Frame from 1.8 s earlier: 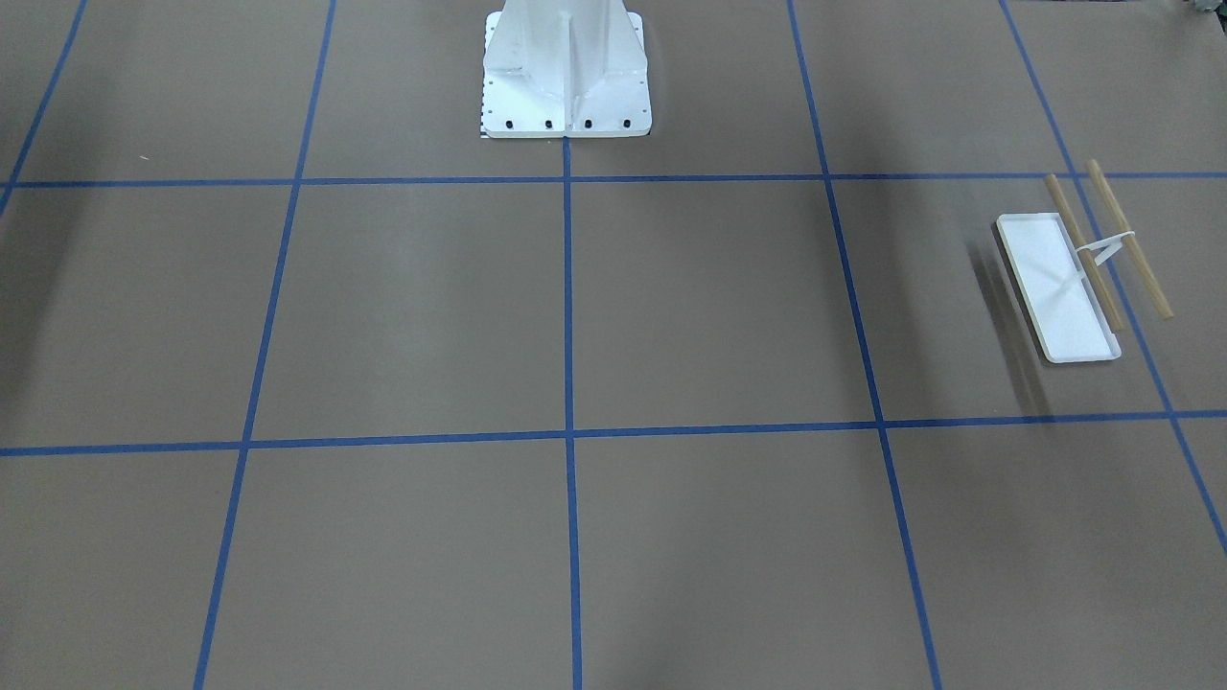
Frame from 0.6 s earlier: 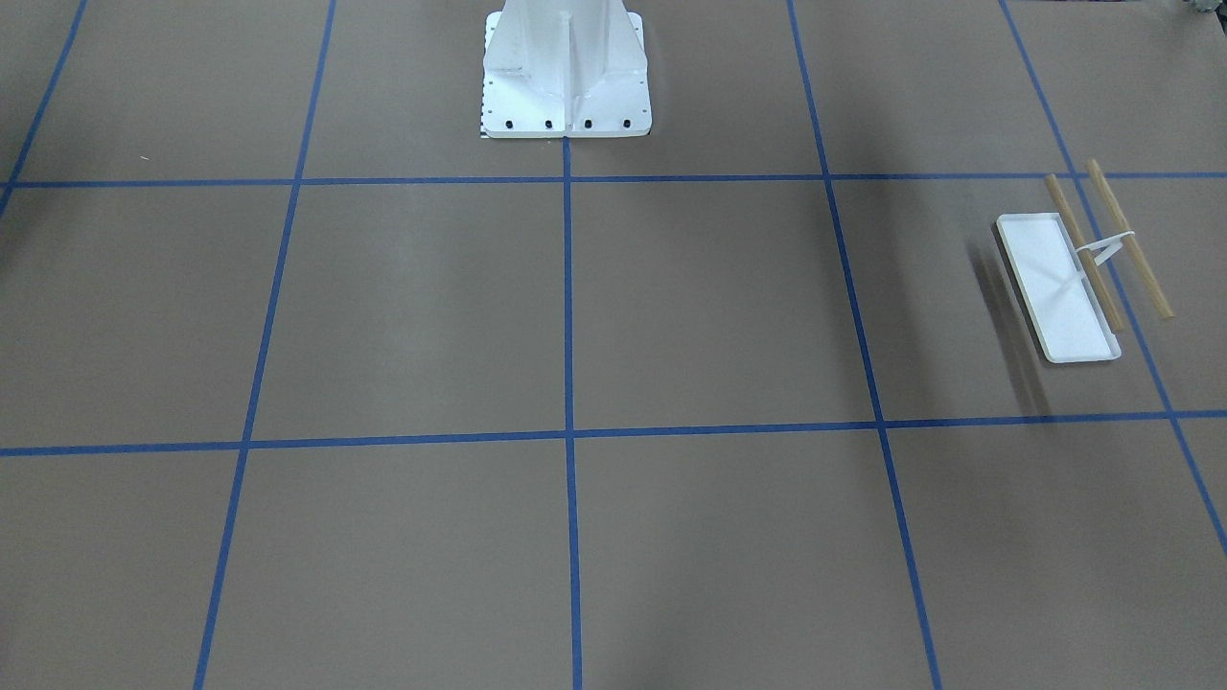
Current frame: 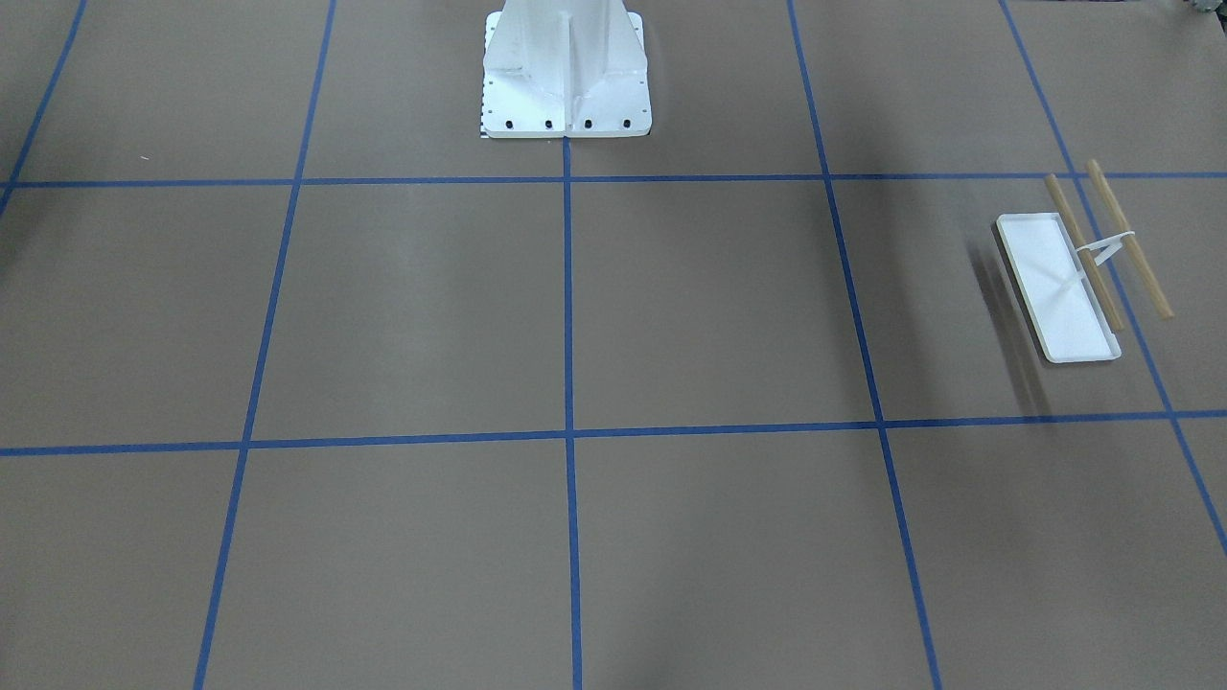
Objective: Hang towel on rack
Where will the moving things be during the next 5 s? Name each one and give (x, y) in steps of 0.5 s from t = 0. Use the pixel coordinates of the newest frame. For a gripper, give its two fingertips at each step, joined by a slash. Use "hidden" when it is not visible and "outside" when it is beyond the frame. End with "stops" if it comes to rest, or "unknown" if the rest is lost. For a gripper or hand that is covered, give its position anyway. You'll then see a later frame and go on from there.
blue towel: hidden hidden hidden hidden hidden hidden hidden (65, 325) (213, 299) (356, 273) (453, 241)
robot's left gripper: outside outside outside outside outside outside outside/(1198, 295) (1097, 325)/(1051, 347) (935, 320)/(896, 356) (778, 279)/(736, 320) (691, 257)/(640, 294)
robot's right gripper: outside outside outside outside outside outside outside outside (37, 237)/(34, 237) (315, 181)/(313, 183) (476, 149)/(475, 151)

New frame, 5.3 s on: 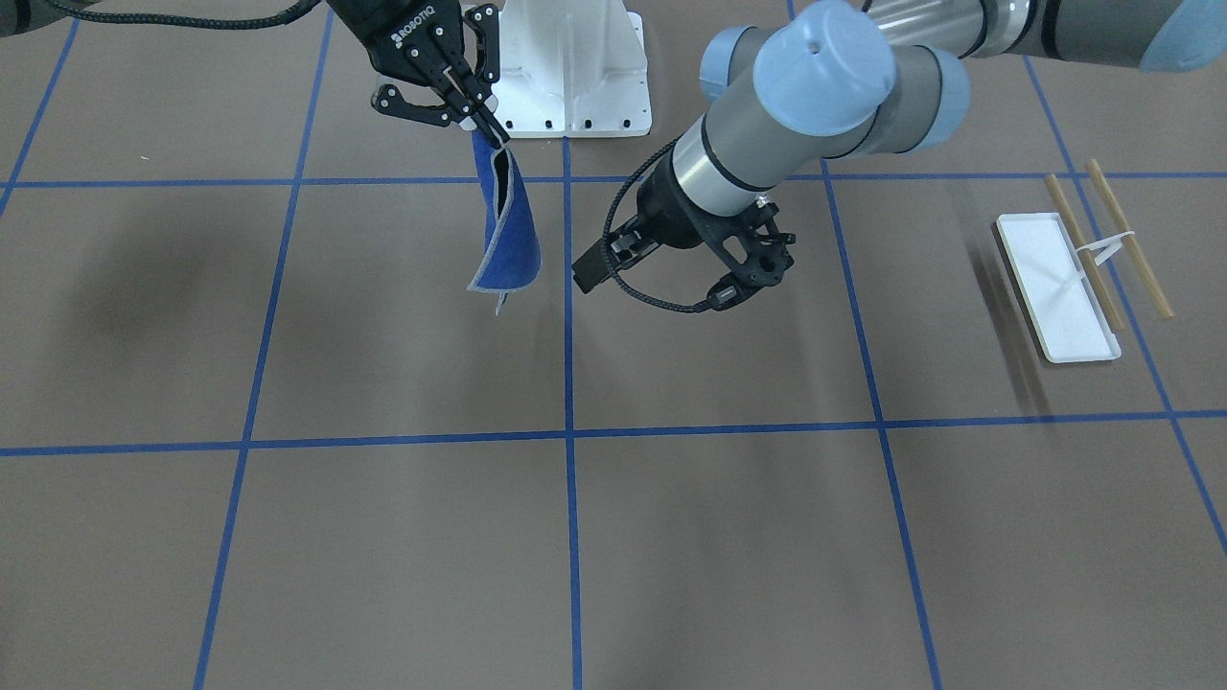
blue towel: (506, 224) (514, 220) (522, 215) (531, 211) (528, 211) (526, 212) (525, 214) (538, 219) (561, 225) (584, 231) (664, 235)
robot's left gripper: (637, 250)/(579, 285) (587, 249)/(524, 283) (552, 240)/(485, 272) (542, 238)/(482, 267) (525, 248)/(496, 262) (511, 254)/(510, 254) (514, 255)/(513, 256) (550, 261)/(549, 261) (583, 260)/(582, 261) (611, 254)/(610, 255) (680, 259)/(679, 260)
robot's right gripper: (493, 140)/(491, 142) (513, 134)/(512, 136) (526, 130)/(524, 132) (528, 130)/(526, 132) (528, 131)/(526, 132) (527, 131)/(526, 132) (526, 131)/(524, 133) (523, 133)/(522, 135) (518, 141)/(517, 142) (523, 135)/(506, 150) (526, 116)/(455, 170)

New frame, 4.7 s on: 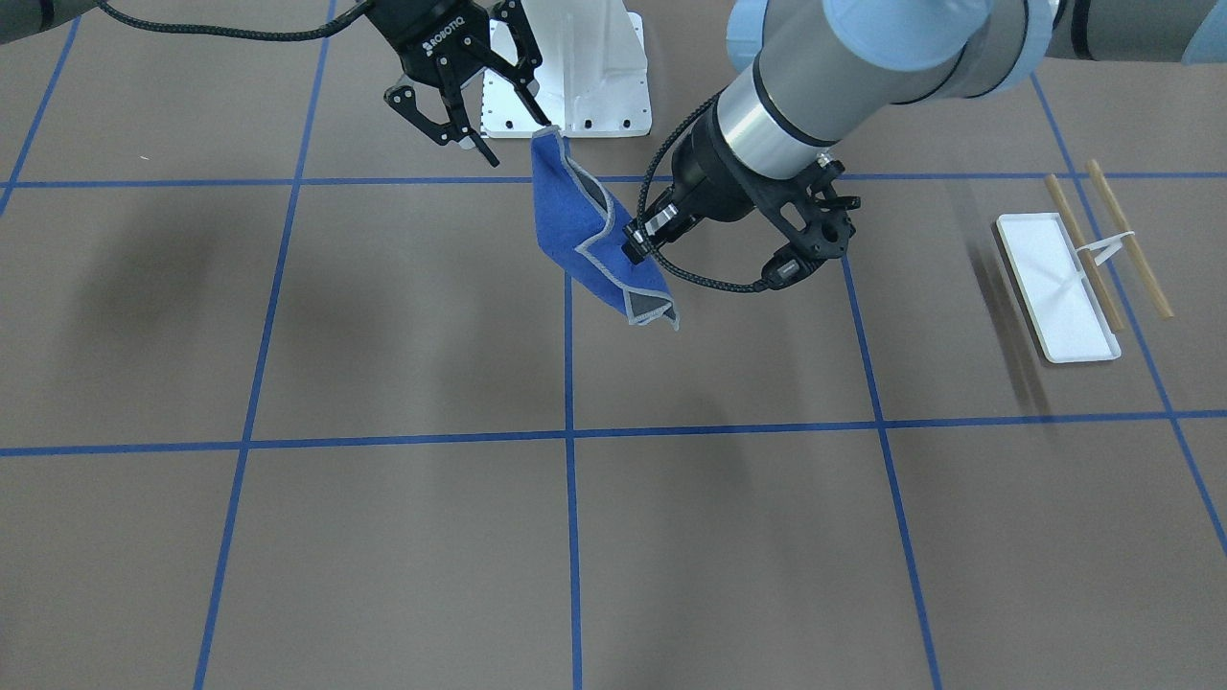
blue towel: (594, 234) (720, 236) (846, 238) (950, 232) (1032, 218) (1114, 203) (1121, 198) (1099, 197) (1084, 202) (1097, 231) (1102, 244)
robot's left gripper: (626, 255)/(625, 255) (755, 254)/(754, 255) (885, 225)/(884, 226) (997, 195)/(996, 195) (1121, 180)/(1120, 180) (1160, 168)/(1159, 168) (1117, 142)/(1116, 141) (1100, 145)/(1099, 144) (1112, 178)/(1111, 177) (1133, 205)/(1133, 204) (1146, 227)/(1145, 226)
robot's right gripper: (532, 124)/(490, 159) (494, 130)/(413, 186) (422, 164)/(329, 216) (326, 210)/(218, 251) (89, 294)/outside outside outside outside outside outside outside

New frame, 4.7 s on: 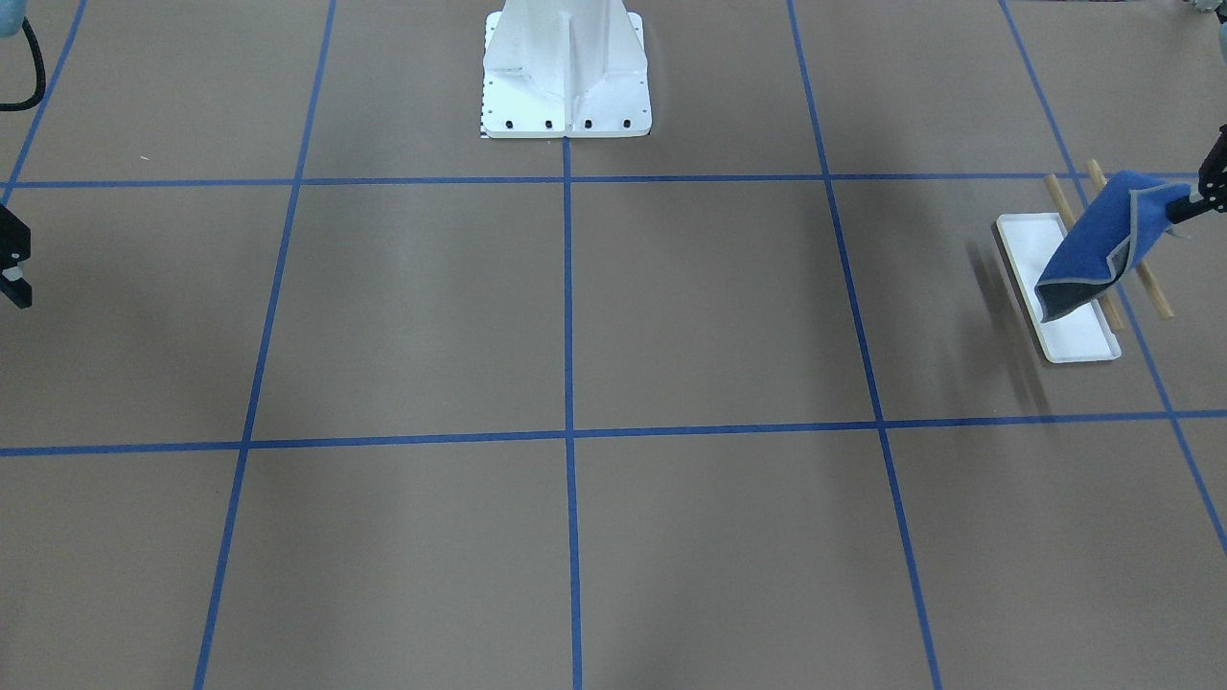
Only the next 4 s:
blue towel: (1102, 243) (1102, 245) (1102, 246) (1101, 248) (1092, 254) (1082, 256) stops
robot's left gripper: (1142, 219)/(1141, 218) (1146, 224)/(1145, 223) (1142, 215)/(1141, 215) (1135, 218)/(1134, 217) (1138, 231)/(1128, 220) (1170, 249)/(1128, 208) outside/(1215, 232) outside outside

